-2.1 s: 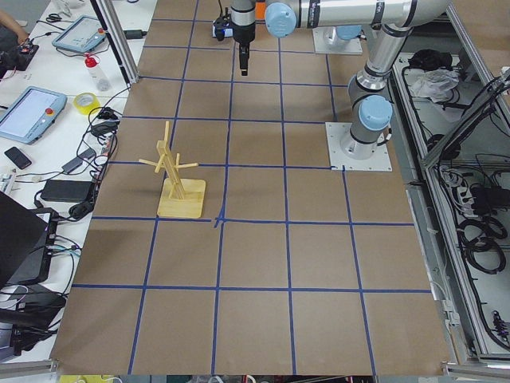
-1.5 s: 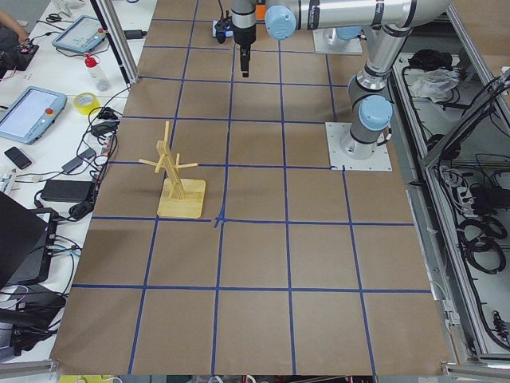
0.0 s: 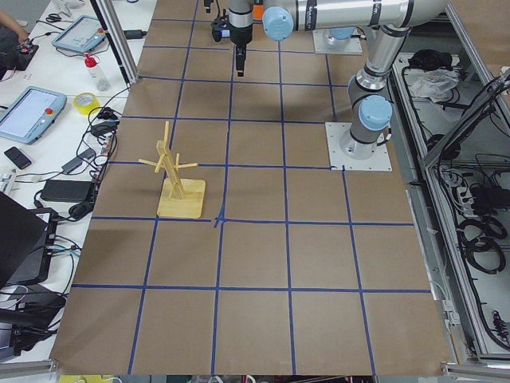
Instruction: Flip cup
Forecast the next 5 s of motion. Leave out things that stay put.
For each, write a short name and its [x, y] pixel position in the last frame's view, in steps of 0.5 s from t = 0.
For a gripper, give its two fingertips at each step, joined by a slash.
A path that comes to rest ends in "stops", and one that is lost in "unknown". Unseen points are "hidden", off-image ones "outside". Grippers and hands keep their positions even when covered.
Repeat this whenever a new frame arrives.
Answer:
light blue cup: [223, 30] [223, 30] [223, 30] [223, 30] [223, 31] [222, 34] [222, 37] [224, 48] [228, 63] [229, 71] [230, 77]
robot's left gripper: [241, 77]/[242, 61] [241, 74]/[243, 59] [243, 68]/[247, 52] [245, 66]/[248, 50] [245, 67]/[249, 52] [246, 67]/[250, 52] [247, 67]/[251, 52] [243, 78]/[246, 63] [241, 94]/[244, 78] [242, 99]/[243, 83] [242, 100]/[243, 83]
robot's right gripper: [208, 13]/[211, 3] [212, 27]/[215, 18] [214, 31]/[216, 22] [219, 35]/[219, 25] [217, 36]/[217, 29] [215, 33]/[215, 30] [215, 39]/[213, 36] [222, 58]/[218, 56] [230, 69]/[224, 68] [234, 84]/[228, 84] [235, 88]/[229, 88]

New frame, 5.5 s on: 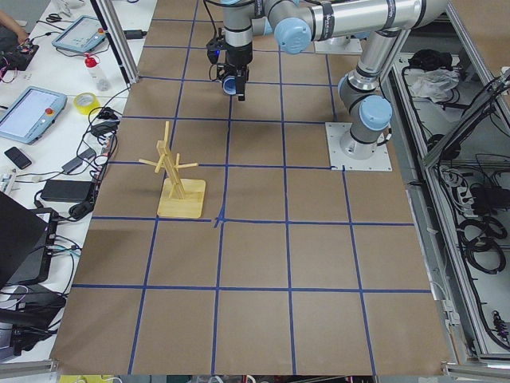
light blue cup: [230, 84] [231, 86] [231, 88] [231, 88] [231, 88] [231, 88] [231, 88] [229, 86] [227, 85] [221, 82] [213, 90]
robot's left gripper: [242, 101]/[243, 85] [239, 102]/[240, 85] [235, 97]/[237, 79] [229, 88]/[230, 70] [221, 83]/[222, 63] [223, 89]/[224, 70] [228, 92]/[229, 74] [230, 90]/[230, 77] [227, 81]/[226, 75] [219, 71]/[219, 70] [208, 73]/[208, 72]
robot's right gripper: [235, 90]/[228, 90] [239, 89]/[223, 88] [238, 84]/[220, 81] [237, 55]/[218, 51] [238, 22]/[219, 16] outside outside outside outside stops

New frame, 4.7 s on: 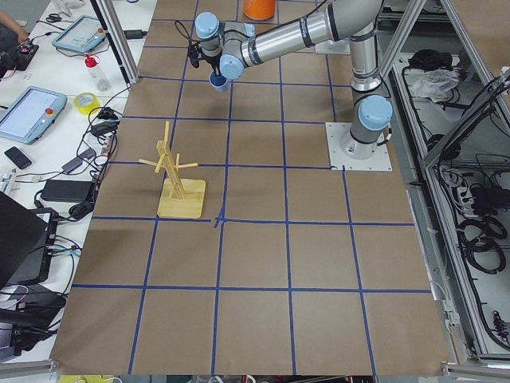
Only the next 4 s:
light blue cup: [219, 81] [209, 95] [199, 109] [193, 120] [194, 126] stops
robot's left gripper: [217, 73]/[217, 72] [201, 74]/[201, 74] [194, 97]/[195, 96] [195, 111]/[196, 110] [196, 116]/[196, 116] [196, 120]/[198, 115] [197, 113]/[203, 98] [209, 86]/[215, 70] [226, 66]/[229, 50]

